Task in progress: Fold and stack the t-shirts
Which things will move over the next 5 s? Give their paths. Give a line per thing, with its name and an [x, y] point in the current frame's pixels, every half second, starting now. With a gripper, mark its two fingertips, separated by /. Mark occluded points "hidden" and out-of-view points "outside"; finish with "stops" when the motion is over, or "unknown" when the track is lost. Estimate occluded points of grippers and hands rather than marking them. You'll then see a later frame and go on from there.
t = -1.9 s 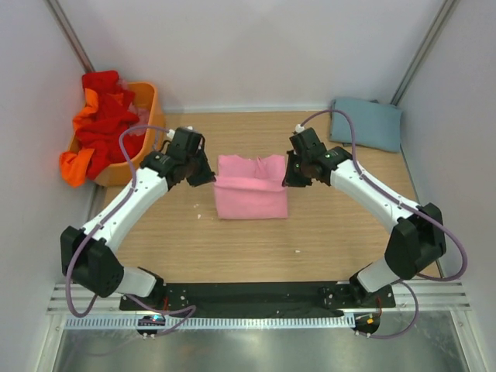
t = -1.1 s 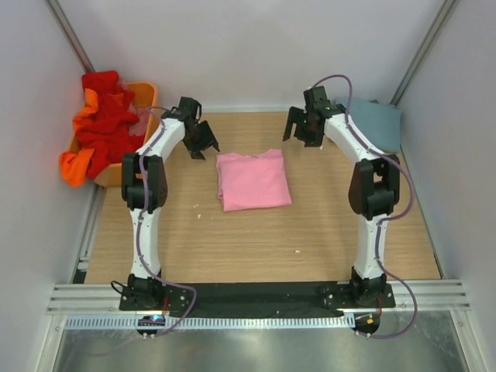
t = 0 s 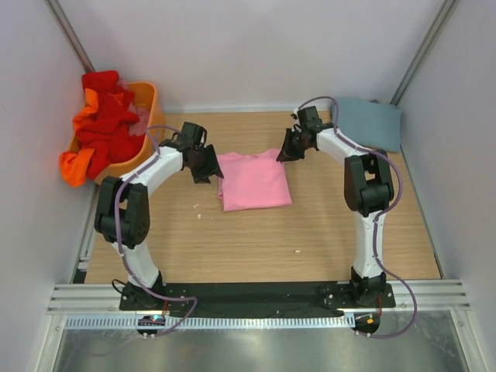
pink t-shirt: [253, 181] [257, 175] [262, 166] [263, 165] [263, 165] [263, 166] [263, 184] [264, 208] [265, 213] stops
robot's left gripper: [211, 181]/[223, 176] [210, 176]/[221, 171] [219, 178]/[230, 174] [228, 156]/[237, 153] [229, 197]/[245, 192] [243, 192]/[248, 190] [241, 198]/[241, 198] [208, 233]/[228, 229] [212, 200]/[227, 197] [217, 196]/[230, 193] [226, 196]/[231, 194]
robot's right gripper: [277, 160]/[279, 160] [275, 144]/[276, 144] [271, 139]/[285, 143] [291, 146]/[310, 150] [292, 176]/[310, 180] [294, 174]/[305, 176] [298, 196]/[299, 197] [296, 226]/[315, 231] [294, 192]/[307, 195] [292, 190]/[304, 192] [290, 191]/[295, 192]

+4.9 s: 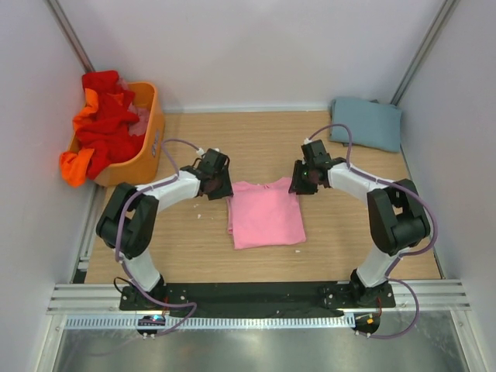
pink t-shirt: [265, 213] [265, 213] [265, 213] [264, 208] [264, 199] [263, 192] [265, 188] [272, 199] [269, 197] [269, 199] [267, 202]
robot's left gripper: [223, 196]/[232, 194] [230, 195]/[233, 194] [233, 193]/[233, 193] [232, 180]/[232, 179] [225, 176]/[225, 176] [229, 167]/[229, 167] [229, 172]/[229, 172] [228, 191]/[229, 191] [206, 167]/[221, 157] [226, 171]/[242, 166] [240, 189]/[255, 187]
robot's right gripper: [290, 191]/[297, 192] [290, 191]/[293, 192] [291, 191]/[291, 191] [292, 180]/[293, 180] [298, 169]/[299, 169] [288, 157]/[289, 157] [305, 162]/[306, 162] [310, 177]/[310, 177] [269, 133]/[290, 137] [286, 163]/[301, 166] [284, 202]/[293, 204]

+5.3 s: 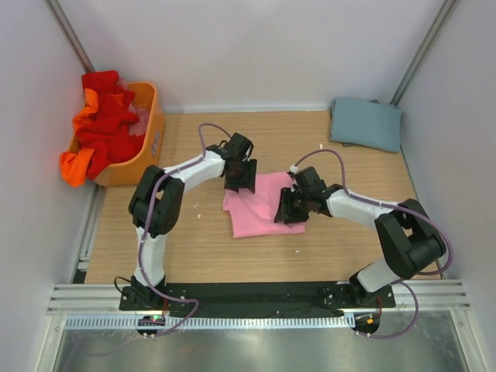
pink t-shirt: [264, 205] [264, 205] [264, 205] [256, 210] [241, 218] [274, 181] [314, 140] [336, 124] [347, 109] [358, 108] [365, 116]
robot's left gripper: [239, 190]/[254, 190] [214, 166]/[234, 168] [168, 201]/[193, 202] [162, 206]/[188, 206] [160, 206]/[185, 205] [154, 210]/[179, 207] [152, 211]/[177, 207] [153, 211]/[178, 208] stops
robot's right gripper: [276, 219]/[286, 220] [292, 166]/[314, 172] [285, 186]/[305, 193] [275, 188]/[288, 194] [269, 209]/[270, 209] [294, 145]/[295, 145] [327, 121]/[328, 121] [352, 100]/[353, 100] [361, 83]/[362, 83] [378, 77]/[378, 77] [388, 99]/[389, 99]

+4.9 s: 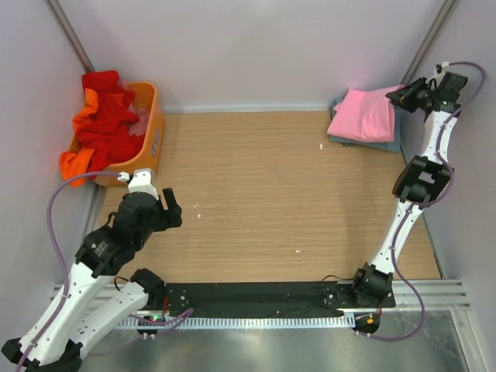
pink t-shirt: [364, 115] [366, 120] [368, 123] [370, 124] [370, 124] [370, 124] [370, 125] [368, 126] [369, 126] [372, 126] [374, 127]
robot's right gripper: [387, 96]/[388, 96] [388, 99]/[395, 106] [423, 112]/[440, 127] [399, 108]/[414, 126] [392, 116]/[409, 132] [388, 123]/[400, 134] [392, 127]/[392, 127] [390, 133]/[406, 146] [393, 135]/[402, 143] [398, 139]/[399, 140] [403, 138]/[406, 140]

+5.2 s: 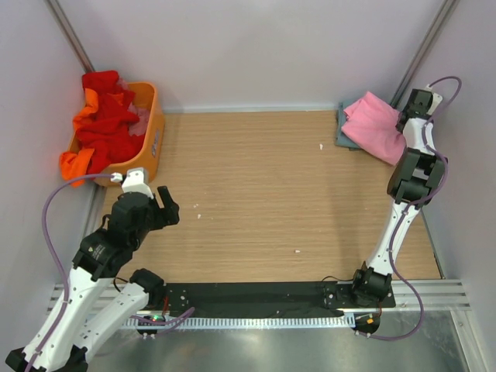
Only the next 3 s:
robot's right gripper: [407, 131]/[409, 133] [403, 116]/[407, 117] [407, 105]/[411, 106] [398, 122]/[419, 132] [419, 102]/[441, 120] [286, 172]/[312, 175] [289, 210]/[316, 210]

